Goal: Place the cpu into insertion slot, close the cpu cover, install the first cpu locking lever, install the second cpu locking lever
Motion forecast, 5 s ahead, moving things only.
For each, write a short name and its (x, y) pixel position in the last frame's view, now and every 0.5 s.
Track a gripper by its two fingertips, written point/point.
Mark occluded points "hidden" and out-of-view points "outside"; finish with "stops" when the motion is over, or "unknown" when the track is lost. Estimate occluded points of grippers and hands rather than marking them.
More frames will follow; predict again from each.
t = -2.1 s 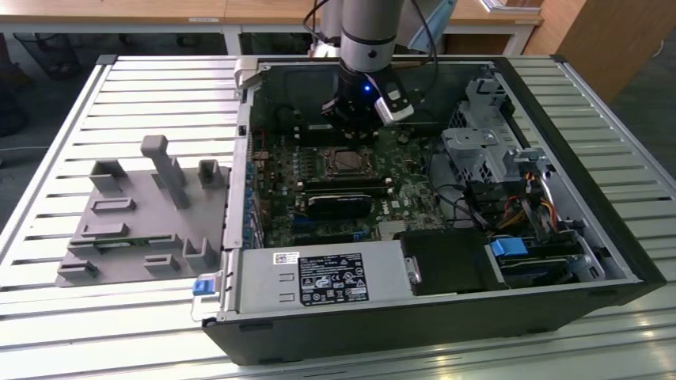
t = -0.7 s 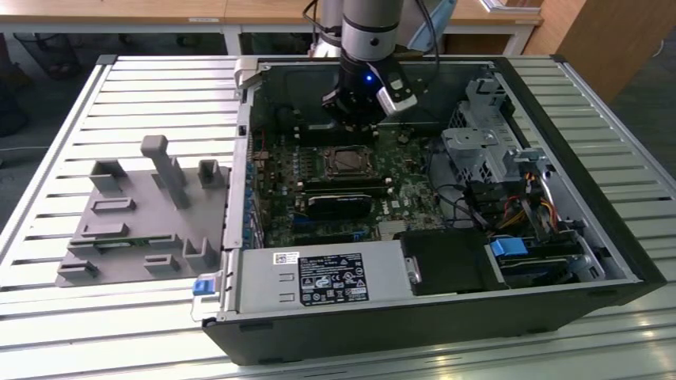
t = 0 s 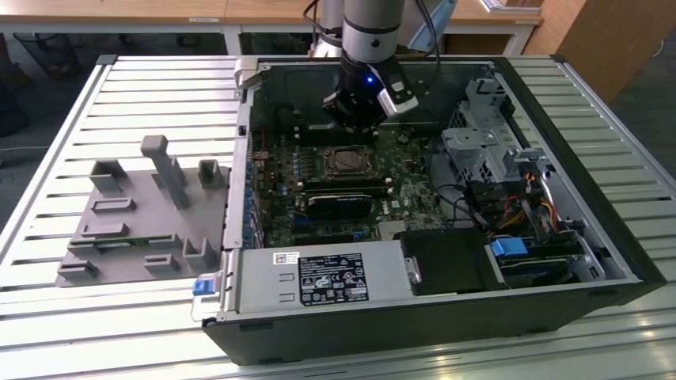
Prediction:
gripper: (359, 158)/(359, 158) (360, 159)/(359, 159) (360, 160)/(360, 160) (360, 161)/(360, 161) (361, 163)/(361, 163) (362, 166)/(362, 166) (362, 165)/(362, 165) (363, 158)/(362, 158) (363, 160)/(363, 160) (365, 168)/(365, 168) (366, 172)/(366, 172)

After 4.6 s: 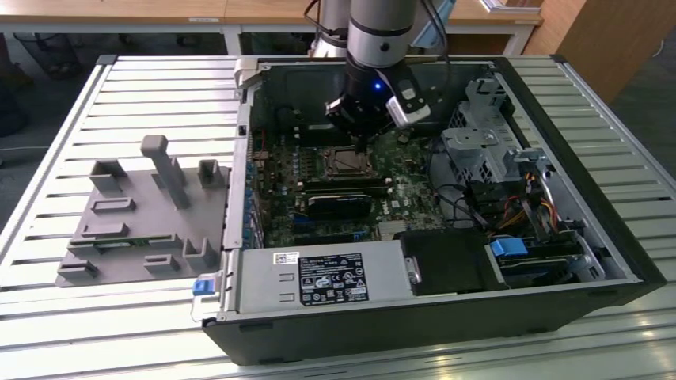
metal cpu locking lever: (361, 148) (361, 150) (362, 153) (363, 155) (363, 157) (362, 159) (359, 160) (359, 161) (359, 162) (359, 163) hidden
gripper: (365, 169)/(365, 169) (366, 172)/(365, 172) (365, 171)/(364, 171) (366, 177)/(366, 177) (367, 182)/(367, 182) (366, 186)/(366, 186) (355, 190)/(355, 190) (354, 193)/(353, 193) (352, 191)/(351, 191) (348, 192)/(348, 192) (346, 194)/(345, 194)

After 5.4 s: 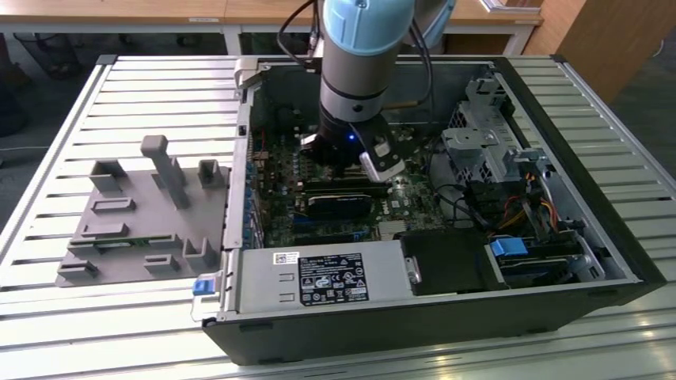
gripper: (344, 196)/(344, 196) (343, 197)/(343, 197) (341, 198)/(341, 198) (338, 199)/(338, 199) (336, 199)/(335, 199) (335, 198)/(335, 198) stops

